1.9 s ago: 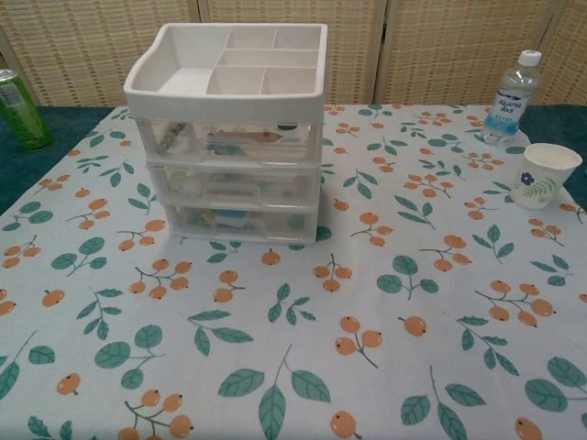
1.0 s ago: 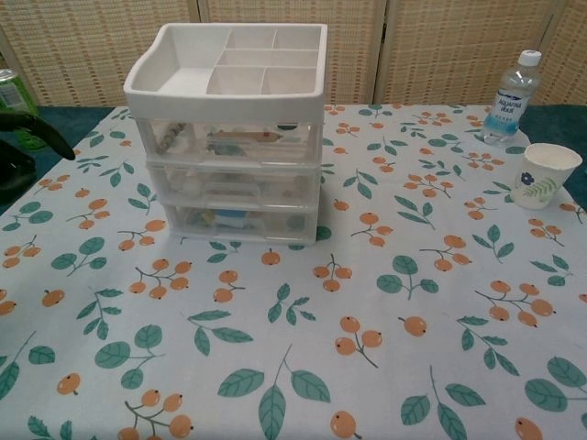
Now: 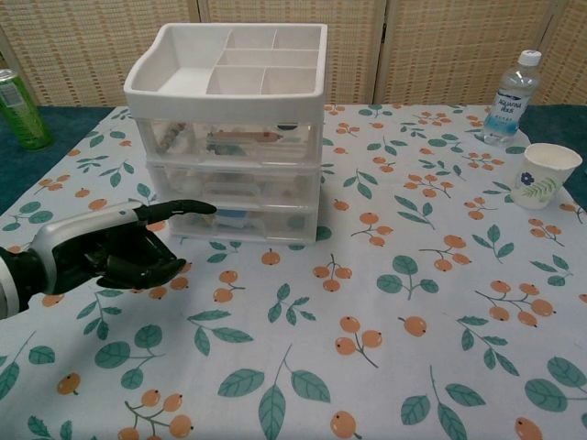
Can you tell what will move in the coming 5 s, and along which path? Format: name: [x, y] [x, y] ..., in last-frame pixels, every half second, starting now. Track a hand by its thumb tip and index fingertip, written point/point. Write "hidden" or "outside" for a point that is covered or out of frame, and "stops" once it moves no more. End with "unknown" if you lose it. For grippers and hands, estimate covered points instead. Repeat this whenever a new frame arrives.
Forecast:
clear plastic drawer: [236, 176] [236, 176] [236, 176] [236, 176] [236, 176] [237, 181] [238, 189] [238, 197] [237, 201] stops
green toy tank: [226, 152] [226, 152] [226, 152] [226, 152] [226, 152] [229, 157] [230, 164] [230, 173] [230, 177] stops
robot hand: [183, 263]/[215, 210] [207, 249]/[230, 201] [218, 245]/[238, 198] [230, 241]/[248, 197] [239, 238]/[258, 199] [239, 243]/[261, 205] [239, 253]/[263, 214] [238, 265]/[264, 226] [231, 272]/[259, 230] [212, 273]/[246, 227] [186, 260]/[228, 210]

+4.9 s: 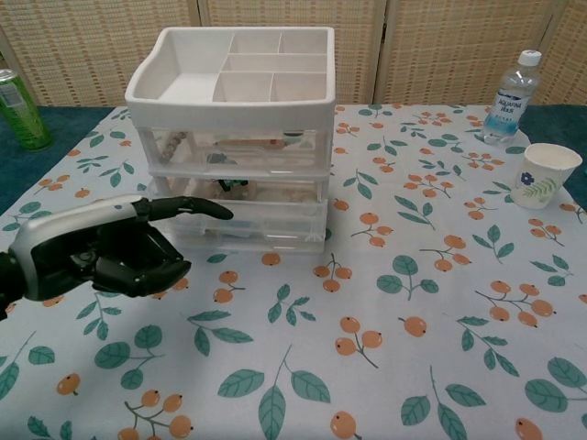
clear plastic drawer: [236, 203] [236, 203] [236, 204] [238, 208] [239, 216] [238, 223] [238, 230] [239, 238] [238, 242] stops
green toy tank: [229, 178] [229, 178] [228, 180] [227, 184] [225, 192] [223, 199] [223, 205] [224, 211] stops
robot hand: [189, 265]/[231, 215] [176, 240]/[216, 191] [182, 241]/[220, 204] [186, 246]/[224, 216] [184, 258]/[226, 228] [179, 271]/[225, 241] [176, 284]/[224, 253] [174, 298]/[225, 265] [171, 298]/[227, 253] [149, 265]/[212, 216] [143, 208]/[210, 198]

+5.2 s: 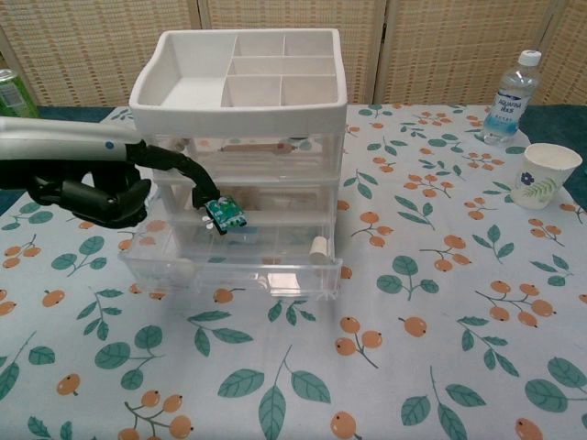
green toy tank: [225, 214] [225, 214] [225, 214] [224, 216] [224, 217] [225, 214] [225, 214] [225, 216] [225, 225] [230, 242] [238, 254]
robot hand: [148, 183]/[216, 197] [170, 190]/[239, 194] [182, 207]/[243, 209] [186, 208]/[243, 209] [185, 209]/[241, 211] [184, 207]/[234, 225] [194, 207]/[246, 214] [201, 214]/[249, 212] [201, 225]/[244, 225] [200, 222]/[247, 225] [202, 210]/[251, 204]

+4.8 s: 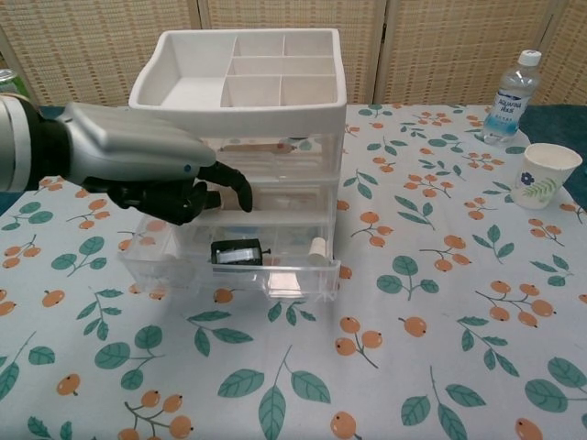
green toy tank: [238, 254] [238, 254] [238, 254] [238, 254] [238, 254] [238, 254] [235, 255] [235, 252] [230, 238] [193, 188] [112, 186]
robot hand: [198, 207]/[248, 210] [209, 214]/[256, 195] [205, 228]/[269, 194] [196, 239]/[267, 212] [190, 251]/[264, 231] [194, 256]/[268, 241] [200, 258]/[264, 247] [204, 256]/[261, 245] [203, 243]/[254, 229] [167, 200]/[216, 170] [87, 200]/[134, 167]

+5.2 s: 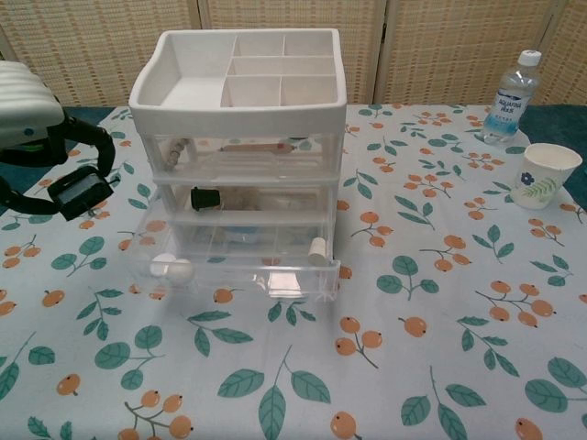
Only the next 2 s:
green toy tank: [81, 192] [49, 206] [72, 241] [77, 241] [83, 248]
robot hand: [55, 208]/[103, 174] [25, 221]/[71, 188] [47, 255]/[94, 223] [32, 217]/[90, 156] outside

